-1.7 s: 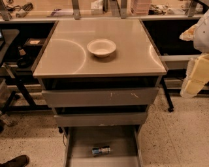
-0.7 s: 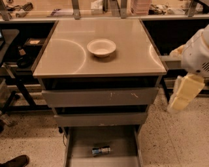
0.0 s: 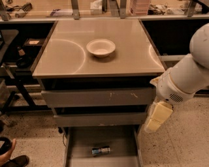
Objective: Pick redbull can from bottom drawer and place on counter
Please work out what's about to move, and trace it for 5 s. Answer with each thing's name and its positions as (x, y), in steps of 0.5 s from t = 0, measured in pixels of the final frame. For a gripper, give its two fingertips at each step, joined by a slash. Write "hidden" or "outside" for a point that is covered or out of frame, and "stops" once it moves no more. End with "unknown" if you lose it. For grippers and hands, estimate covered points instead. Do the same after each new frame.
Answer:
robot gripper: (148, 131)/(151, 82) (143, 134)/(147, 88) (137, 138)/(143, 94) (131, 143)/(138, 104) (127, 146)/(136, 110) (124, 150)/(134, 116) (121, 156)/(130, 124) (120, 156)/(129, 125) (118, 156)/(126, 127) (115, 158)/(123, 129) (113, 159)/(119, 131)

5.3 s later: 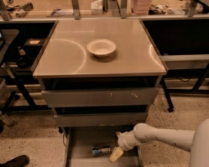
robot gripper: (111, 160)/(116, 133) (110, 161)/(115, 133) (107, 162)/(113, 135) (105, 162)/(111, 137) (104, 162)/(110, 137) (101, 160)/(106, 136) (101, 163)/(106, 138) (100, 163)/(106, 139) (100, 163)/(105, 139) (99, 160)/(103, 140) (98, 156)/(100, 144)

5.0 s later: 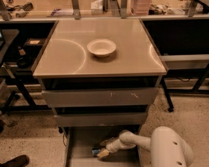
blue and silver Red Bull can: (101, 151) (101, 151) (101, 152) (101, 152) (101, 153) (101, 153) (102, 153) (103, 152) (104, 151) (105, 149) (105, 147)
robot gripper: (98, 156)/(100, 144) (98, 154)/(99, 146) (98, 153)/(99, 146) (97, 153)/(99, 147) (97, 153)/(99, 147) (97, 153)/(99, 146) (98, 153)/(100, 146) (98, 153)/(100, 146) (99, 152)/(101, 144) (99, 150)/(102, 143) (99, 147)/(102, 139)

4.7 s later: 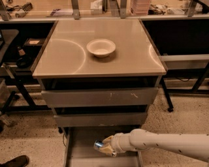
blue and silver Red Bull can: (105, 149) (105, 146) (105, 144) (105, 142) (107, 137) (109, 130) (110, 125) (111, 120) (117, 106) (121, 97) (124, 89)
robot gripper: (100, 149)/(103, 142) (99, 146)/(102, 138) (99, 145)/(102, 137) (98, 143)/(102, 134) (100, 137)/(104, 129) (101, 130)/(105, 121) (101, 126)/(106, 116) (102, 120)/(107, 111) (107, 106)/(112, 97) (111, 96)/(117, 87) (114, 88)/(120, 79)

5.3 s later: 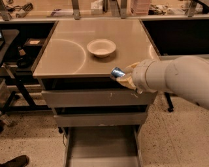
blue and silver Red Bull can: (127, 81) (133, 71) (134, 68) (136, 62) (139, 55) (142, 51) (143, 47) (141, 48) (139, 50) stops
robot gripper: (117, 79)/(123, 70) (122, 69)/(129, 60) (123, 66)/(131, 57) (125, 60)/(133, 52) (129, 53)/(137, 46) (132, 48)/(139, 42) (134, 45)/(141, 40) (131, 46)/(139, 41) (130, 47)/(137, 42) stops

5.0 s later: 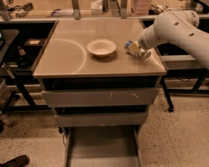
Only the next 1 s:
robot gripper: (129, 48)/(136, 43) (129, 49)/(139, 41) (124, 54)/(144, 38)

